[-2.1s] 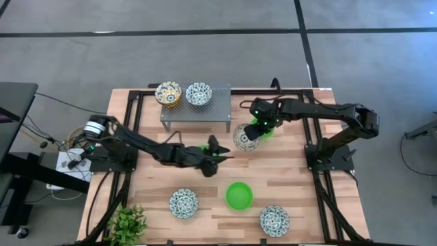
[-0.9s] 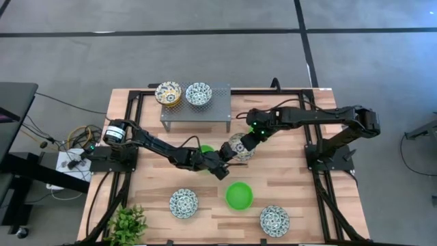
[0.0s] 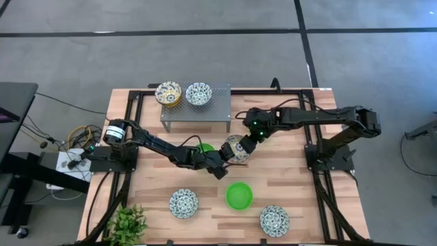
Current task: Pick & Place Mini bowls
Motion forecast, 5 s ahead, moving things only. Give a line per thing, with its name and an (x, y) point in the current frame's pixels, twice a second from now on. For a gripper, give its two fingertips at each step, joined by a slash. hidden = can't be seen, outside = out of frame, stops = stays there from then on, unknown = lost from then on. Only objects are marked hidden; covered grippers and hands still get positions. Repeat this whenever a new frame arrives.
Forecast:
yellow patterned bowl: (237, 149) (236, 155) (212, 134) (188, 113) (181, 107) (175, 100) (169, 93) stops
robot's left gripper: (234, 156)/(233, 157) (232, 161)/(231, 161) (222, 157)/(222, 157) (195, 126)/(195, 127) (177, 103)/(177, 104) (171, 97)/(172, 98) (174, 99)/(174, 99) (174, 98)/(174, 99) (172, 95)/(174, 99) (173, 94)/(176, 101) (176, 96)/(179, 104)

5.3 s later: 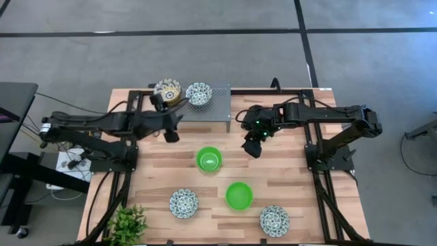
green plastic bowl: (239, 196) (239, 196) (239, 196) (239, 196) (239, 196) (241, 192) (236, 159) (229, 121) (225, 105) (227, 98) (227, 94)
robot's left gripper: (179, 105)/(183, 114) (188, 137)/(189, 145) (194, 156)/(193, 164) (196, 159)/(195, 166) stops
robot's right gripper: (242, 148)/(245, 140) (244, 156)/(245, 147) (242, 170)/(243, 162) (244, 184)/(244, 175) (242, 188)/(243, 180) (242, 182)/(242, 182) (239, 152)/(240, 152) (234, 111)/(234, 111) (233, 99)/(233, 99) (235, 91)/(235, 91) (235, 88)/(235, 88)

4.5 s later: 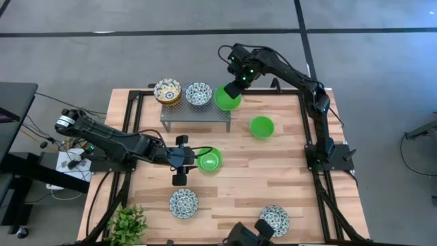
robot's right gripper: (235, 91)/(235, 91) (235, 88)/(235, 88) (232, 88)/(233, 87) (234, 87)/(236, 85) (241, 94)/(241, 94) (240, 97)/(240, 97) (238, 96)/(238, 96) (235, 96)/(235, 96) (242, 97)/(242, 97) (240, 98)/(240, 98) (256, 115)/(257, 114)

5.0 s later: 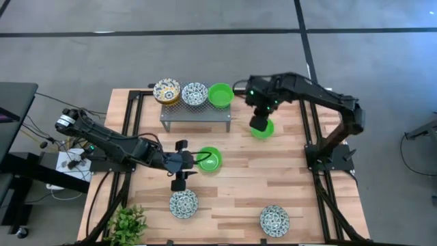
green plastic bowl: (262, 127) (262, 127) (262, 127) (262, 127) (263, 126) hidden hidden (238, 90) (226, 88) stops
robot's right gripper: (256, 115)/(257, 114) (262, 133)/(264, 129) (257, 138)/(260, 132) (257, 139)/(259, 135) (258, 136)/(259, 135) (256, 132)/(256, 132) (249, 117)/(249, 117) (239, 106)/(239, 106) (229, 101)/(229, 101) (228, 103)/(228, 103) (228, 101)/(227, 98)

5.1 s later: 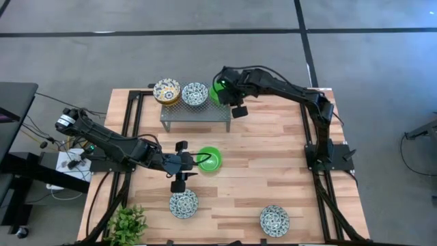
blue and white patterned bowl: (184, 204) (184, 204) (184, 204) (184, 204) (184, 204) (184, 204) (183, 204) (182, 202) (186, 196) (194, 189) (196, 168)
robot's left gripper: (198, 166)/(197, 173) (198, 166)/(197, 173) (198, 166)/(197, 173) (195, 171)/(195, 178) (193, 173)/(193, 180) (180, 186)/(180, 192) (176, 186)/(176, 192) (178, 188)/(178, 193) (181, 191)/(181, 191) (192, 179)/(192, 179) (200, 158)/(200, 158)
robot's right gripper: (229, 100)/(228, 96) (228, 109)/(226, 102) (232, 124)/(230, 115) (237, 143)/(236, 136) (241, 162)/(239, 157) (236, 167)/(234, 161) (227, 167)/(225, 162) (227, 167)/(225, 162) (227, 167)/(225, 162) (231, 167)/(230, 162) (241, 166)/(239, 161)

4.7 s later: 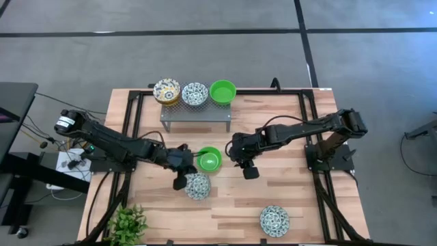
blue and white patterned bowl: (197, 186) (196, 157) (196, 128) (195, 98) (196, 96) stops
robot's left gripper: (197, 172)/(197, 172) (203, 147)/(203, 147) (198, 112)/(198, 112) (188, 89)/(188, 89) (184, 83)/(184, 84) (185, 83)/(185, 83) (185, 82)/(186, 83) (188, 85)/(188, 85) (191, 88)/(192, 90) (195, 94)/(196, 96) (195, 93)/(197, 96)
robot's right gripper: (235, 167)/(234, 161) (246, 167)/(244, 162) (254, 164)/(252, 158) (257, 154)/(256, 149) (255, 154)/(255, 149) (254, 156)/(253, 151) (254, 156)/(253, 151) (254, 156)/(253, 150) (252, 157)/(251, 152) (241, 163)/(240, 156) (225, 167)/(223, 158)

